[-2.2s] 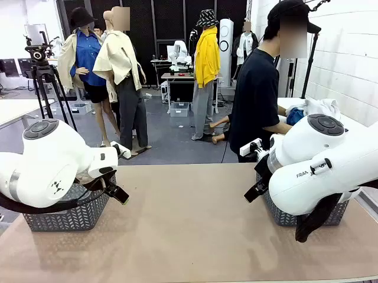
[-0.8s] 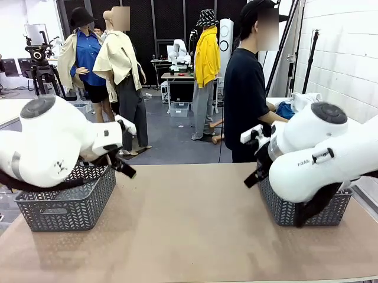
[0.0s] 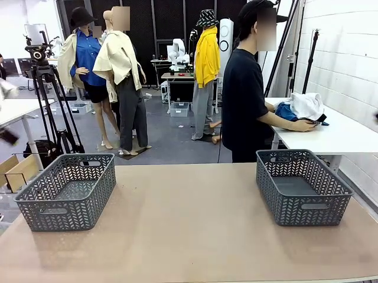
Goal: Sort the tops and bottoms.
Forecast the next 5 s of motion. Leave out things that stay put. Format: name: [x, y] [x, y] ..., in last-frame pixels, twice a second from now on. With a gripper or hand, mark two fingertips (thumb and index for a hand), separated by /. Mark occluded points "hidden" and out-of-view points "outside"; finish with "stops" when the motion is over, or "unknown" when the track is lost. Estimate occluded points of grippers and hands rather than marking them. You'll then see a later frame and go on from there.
translucent white plastic basket: [295, 120] [295, 120] [295, 120] [290, 119] [277, 117] [261, 118] [240, 119] [215, 122] [201, 130] [192, 140] [186, 150]
black garment: [302, 118] [302, 118] [302, 118] [297, 117] [283, 114] [264, 113] [240, 111] [214, 114] [201, 121] [192, 129] [185, 139]
darker blue garment: [296, 113] [296, 113] [296, 113] [291, 112] [279, 110] [265, 112] [246, 115] [219, 119] [202, 128] [194, 138] [188, 147]
white garment: [305, 106] [305, 106] [305, 106] [299, 105] [285, 103] [265, 102] [236, 100] [211, 103] [199, 108] [189, 116] [182, 127]
hand on the left: [308, 121]/[316, 125] [308, 121]/[316, 125] [308, 121]/[316, 125] [300, 120]/[308, 124] [281, 116]/[290, 121] [251, 114]/[259, 120] [213, 113]/[219, 120] [183, 114]/[189, 122] [168, 121]/[172, 129] [157, 131]/[161, 139] [149, 139]/[153, 148]
hand on the right: [279, 107]/[285, 111] [279, 107]/[285, 111] [279, 107]/[285, 111] [279, 107]/[285, 111] outside outside [266, 109]/[262, 117] [246, 113]/[242, 121] [236, 123]/[230, 133] [229, 130]/[223, 140] [224, 136]/[219, 146]
robot's left gripper: [15, 144]/outside outside outside stops

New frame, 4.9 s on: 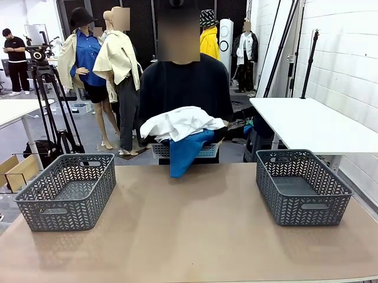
translucent white plastic basket: [185, 148] [187, 156] [188, 149] [189, 174] [188, 136] [187, 107] [187, 115] [183, 125] [183, 127] [186, 130] [215, 123]
light blue garment: hidden hidden hidden [187, 175] [187, 170] [188, 167] stops
black garment: [184, 136] [188, 152] [193, 166] [189, 190] stops
darker blue garment: [188, 146] [186, 154] [179, 163] [177, 210] [177, 220] stops
white garment: [181, 123] [185, 149] [189, 199] [196, 211] stops
hand on the left: [148, 139]/[152, 146] [151, 141]/[152, 152] [150, 136]/[146, 151] [156, 160]/[145, 179] [150, 131]/[146, 145] [144, 106]/[148, 116] [146, 105]/[151, 116] [149, 115]/[149, 124] [148, 116]/[148, 125] [152, 121]/[152, 131] [187, 116]/[193, 125]
hand on the right: [224, 135]/[219, 144] [223, 138]/[221, 150] [224, 134]/[227, 149] [219, 159]/[233, 178] [228, 131]/[231, 145] [232, 110]/[226, 120] [224, 118]/[217, 131] [217, 119]/[215, 130] [217, 120]/[217, 132] [217, 122]/[220, 132] [238, 111]/[244, 118]

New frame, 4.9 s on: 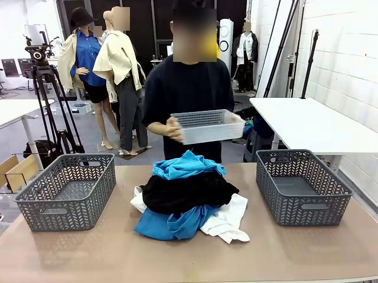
translucent white plastic basket: [207, 126] [241, 113] [264, 108] [288, 109] [301, 112] [301, 117] stops
hand on the left: [176, 119]/[180, 127] [229, 108]/[239, 115] [268, 105]/[280, 109] [302, 107]/[313, 111] [319, 110]/[330, 114] [323, 117]/[330, 122] [288, 133]/[291, 139] [229, 155]/[227, 162] [203, 162]/[200, 169] [186, 165]/[184, 173] [170, 168]/[169, 175]
hand on the right: [233, 116]/[239, 122] [254, 98]/[262, 105] [262, 94]/[274, 100] [281, 95]/[290, 100] [295, 98]/[305, 102] [299, 103]/[307, 108] [287, 119]/[293, 124] [266, 141]/[270, 145] [254, 152]/[258, 157] [245, 160]/[247, 167] [236, 167]/[238, 175]

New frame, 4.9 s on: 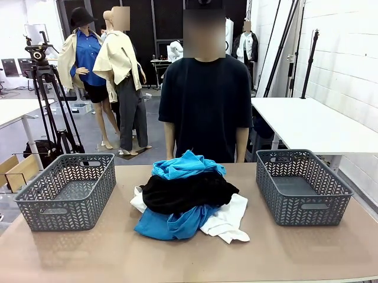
hand on the left: [172, 167]/[170, 175] [165, 169]/[163, 176] [158, 170]/[156, 177] [155, 169]/[154, 177] [157, 169]/[155, 176] stops
hand on the right: [237, 167]/[239, 175] [232, 168]/[234, 175] [227, 169]/[229, 176] stops
robot's left gripper: outside outside [5, 142]/outside [101, 117]/[85, 103] [158, 169]/[146, 154] [159, 165]/[146, 150] [165, 166]/[153, 153] [181, 165]/[168, 154] [185, 173]/[173, 162] [183, 171]/[176, 165] [181, 169]/[180, 168]

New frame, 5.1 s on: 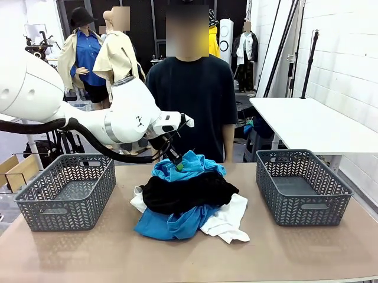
light blue garment: [188, 167] [184, 153] [178, 103] [169, 94] [161, 85] [152, 77] [152, 77] [151, 78] [151, 76] [159, 77] [135, 74]
hand on the left: [159, 169]/[157, 176] [159, 169]/[158, 176] [160, 169]/[158, 176] outside outside outside outside [84, 127]/[75, 140] [84, 129]/[75, 142] [83, 129]/[75, 142] [87, 128]/[79, 141]
hand on the right: [226, 168]/[227, 176] [226, 168]/[227, 176] [226, 168]/[228, 176] [229, 169]/[231, 176] [232, 170]/[234, 177] [235, 170]/[237, 177] [230, 169]/[232, 176] [225, 168]/[227, 176] stops
robot's left gripper: [181, 168]/[180, 167] [178, 139]/[177, 138] [167, 57]/[166, 56] outside outside outside outside outside outside outside outside

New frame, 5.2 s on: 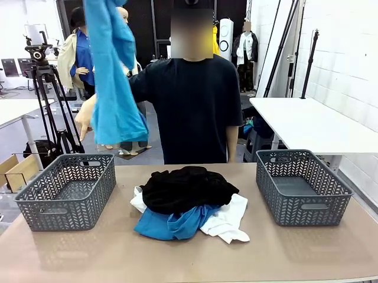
light blue garment: [115, 71] [61, 84] [57, 126] [62, 157] [61, 174] [58, 182] [58, 191] [62, 195] stops
hand on the left: [90, 128]/[81, 141] [94, 125]/[85, 136] [94, 125]/[85, 137] [94, 124]/[85, 137] [94, 124]/[85, 136] [93, 124]/[84, 135] [112, 137]/[104, 146] [151, 162]/[147, 168] [167, 168]/[165, 176] stops
robot's left gripper: outside [53, 14]/[51, 13] [42, 57]/[39, 57] [58, 105]/[56, 104] [41, 143]/[40, 143] [35, 153]/[31, 152] [44, 155]/[27, 153] [46, 152]/[19, 148] stops

